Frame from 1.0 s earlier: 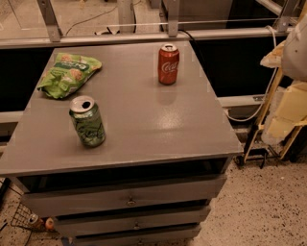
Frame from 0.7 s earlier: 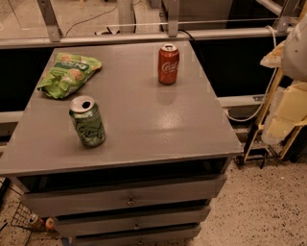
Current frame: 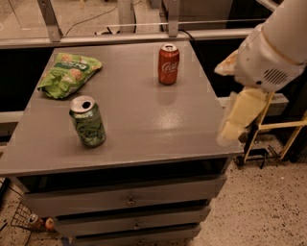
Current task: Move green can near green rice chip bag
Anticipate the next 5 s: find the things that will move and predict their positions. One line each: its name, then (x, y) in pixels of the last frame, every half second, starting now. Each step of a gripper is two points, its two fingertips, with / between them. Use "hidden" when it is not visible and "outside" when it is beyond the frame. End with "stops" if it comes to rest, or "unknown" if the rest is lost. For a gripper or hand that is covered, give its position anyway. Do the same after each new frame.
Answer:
green soda can: (88, 122) (88, 122) (88, 122) (88, 122) (88, 122) (88, 122) (88, 122) (88, 120) (87, 116) (92, 108) (98, 99)
robot gripper: (216, 71)/(223, 142) (188, 78)/(193, 146) (173, 84)/(177, 149) (151, 91)/(153, 152) (128, 93)/(128, 152) (109, 94)/(108, 152) (89, 92)/(89, 149) (81, 99)/(77, 140) (81, 102)/(75, 130) (86, 94)/(81, 121) (91, 85)/(87, 112)

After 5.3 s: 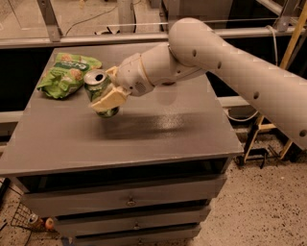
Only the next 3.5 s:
green soda can: (102, 94) (93, 85) (88, 81) (85, 80) stops
robot gripper: (94, 80)/(91, 106) (86, 72)/(81, 96) (83, 69)/(76, 90) (81, 68)/(73, 87) (81, 67)/(71, 84) (81, 66)/(71, 85) (83, 65)/(73, 89) (93, 54)/(75, 95)

